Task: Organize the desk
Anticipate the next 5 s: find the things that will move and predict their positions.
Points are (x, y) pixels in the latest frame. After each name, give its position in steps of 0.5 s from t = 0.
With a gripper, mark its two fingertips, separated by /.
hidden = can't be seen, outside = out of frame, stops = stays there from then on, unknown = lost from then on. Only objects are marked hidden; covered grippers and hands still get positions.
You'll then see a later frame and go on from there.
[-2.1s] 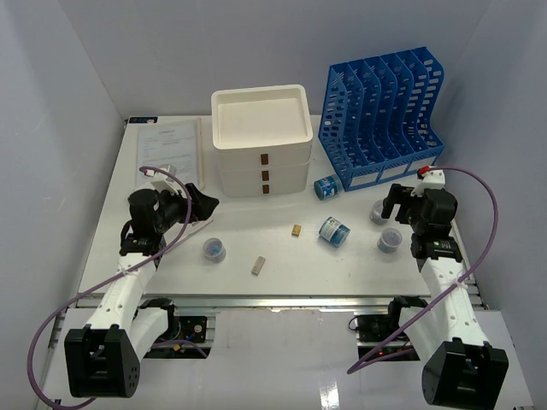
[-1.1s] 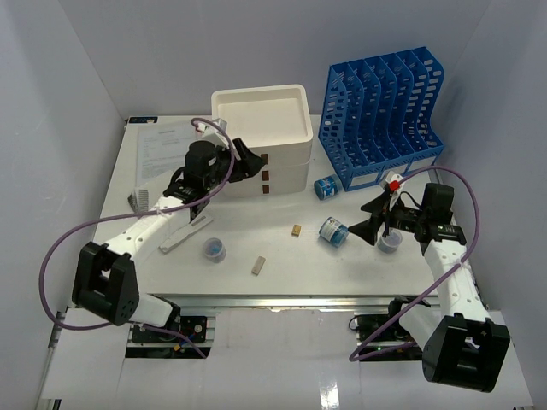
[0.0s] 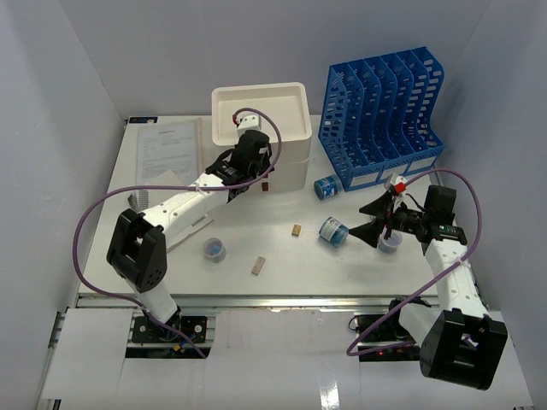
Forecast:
small yellow eraser: (297, 230) (297, 230) (297, 230) (297, 230) hidden hidden hidden hidden (279, 193) (284, 160) hidden
robot's left gripper: (262, 160)/(266, 159) (262, 175)/(263, 175) (257, 194)/(267, 193) (241, 214)/(264, 216) (226, 239)/(246, 236) (220, 246)/(240, 242) (217, 254)/(237, 248) (223, 261)/(243, 254) (234, 266)/(255, 261) (236, 266)/(257, 263) (238, 271)/(259, 269)
robot's right gripper: (349, 229)/(359, 210) (349, 229)/(359, 210) (347, 235)/(357, 214) (320, 262)/(313, 233) (301, 246)/(296, 218) (295, 242)/(295, 219) (294, 240)/(294, 228) (294, 257)/(291, 248) (276, 220)/(274, 209) (280, 165)/(284, 156) (277, 175)/(292, 152)

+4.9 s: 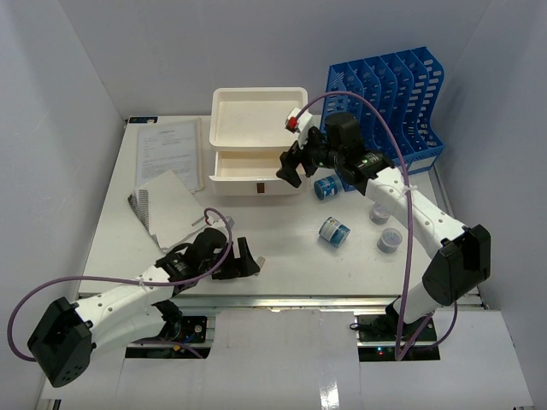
long grey eraser: (258, 266) hidden hidden hidden (251, 167) hidden (268, 167) (268, 167) (268, 167) (268, 162) hidden
robot's left gripper: (237, 271)/(259, 269) (247, 271)/(267, 272) (260, 266)/(270, 268) (266, 265)/(271, 266) (266, 202)/(271, 201) (259, 173)/(263, 171) (249, 171)/(270, 162) (248, 184)/(248, 184) (251, 209)/(251, 209) (255, 174)/(258, 172) (249, 164)/(259, 155)
robot's right gripper: (276, 174)/(292, 152) (303, 189)/(315, 162) (322, 214)/(334, 189) (329, 224)/(341, 199) (335, 233)/(347, 210) (338, 235)/(350, 211) (341, 234)/(353, 211) stops

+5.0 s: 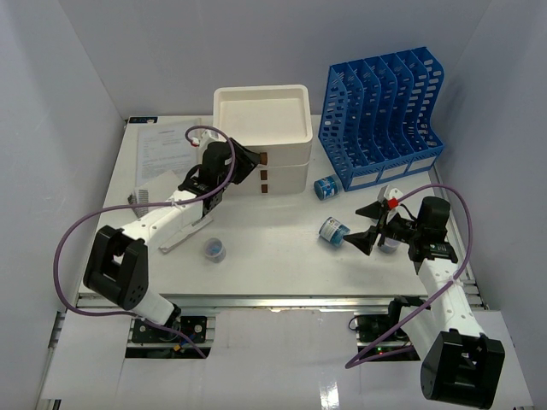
robot's left gripper: (249, 164)/(259, 155) (251, 174)/(260, 168) (256, 181)/(266, 178) (258, 171)/(270, 169) (260, 170)/(260, 170) (253, 191)/(253, 191) (252, 207)/(252, 207) (236, 209)/(259, 209) (212, 214)/(236, 216) (205, 223)/(229, 225) (205, 223)/(229, 225)
robot's right gripper: (343, 235)/(355, 211) (344, 235)/(356, 211) (344, 234)/(356, 211) (344, 234)/(357, 211) (345, 234)/(357, 211) (345, 234)/(357, 211) (345, 235)/(357, 211) (332, 225)/(347, 204) (324, 236)/(338, 215) (327, 242)/(340, 221) (328, 244)/(336, 226)

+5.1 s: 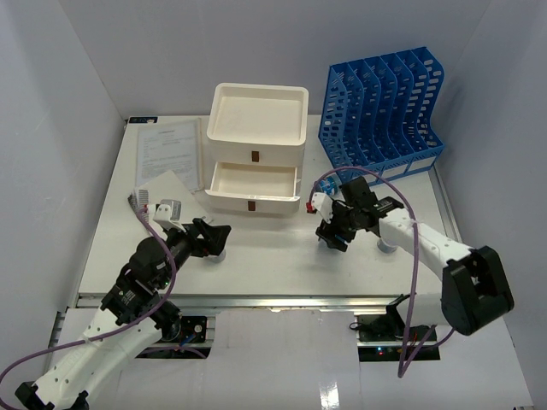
blue jar with white label: (332, 233) (302, 198) hidden hidden hidden hidden hidden hidden (273, 188) (273, 188) hidden
robot's left gripper: (205, 223)/(229, 225) (206, 224)/(230, 226) (205, 225)/(228, 227) (209, 225)/(232, 227) (263, 195)/(284, 205) (329, 183)/(345, 204) (330, 181)/(342, 203) (318, 174)/(331, 195) (317, 182)/(328, 199) (315, 188)/(332, 205) (316, 197)/(339, 202)
robot's right gripper: (328, 245)/(335, 226) (296, 200)/(299, 175) (273, 188)/(277, 165) (275, 187)/(281, 158) (328, 188)/(342, 159) (360, 221)/(372, 205) (360, 224)/(371, 209) stops

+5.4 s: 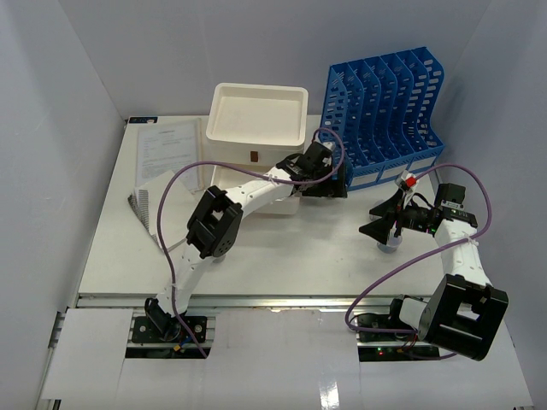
blue jar: hidden (336, 185) (336, 185) (332, 185) (335, 189) (339, 192) (334, 182) (274, 170) (250, 165) (242, 164) (244, 180)
robot's left gripper: (321, 194)/(345, 195) (325, 178)/(349, 177) (322, 182)/(346, 180) (320, 188)/(343, 186) (320, 186)/(339, 186) (321, 197)/(339, 205) (325, 187)/(342, 200) (272, 181)/(293, 190) (228, 172)/(250, 174) (230, 174)/(251, 175) (231, 175)/(255, 175)

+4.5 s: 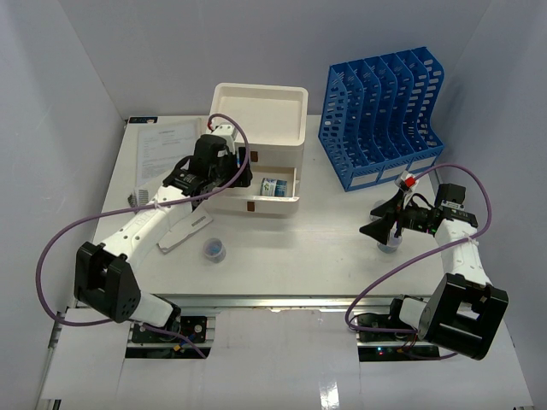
white three-drawer organizer: (256, 148) (256, 148) (256, 148) (256, 148) (256, 148) (264, 130) (267, 116) (268, 102) stops
blue jar with white label: (273, 188) (273, 188) (273, 188) (273, 188) (273, 188) (283, 165) (287, 149) (286, 133) (287, 126) hidden hidden
blue jar: (242, 163) (244, 179) (244, 184) (244, 184) (244, 184) (254, 164) (258, 150) (257, 133) (259, 126) hidden hidden
robot's left gripper: (229, 174)/(251, 175) (231, 175)/(255, 176) (228, 166)/(250, 166) (230, 225)/(230, 225) (242, 220)/(242, 220) (252, 195)/(258, 183) (257, 178)/(263, 165) (255, 157)/(260, 144) (258, 139)/(263, 127) (261, 127)/(263, 120) (253, 137)/(253, 137)

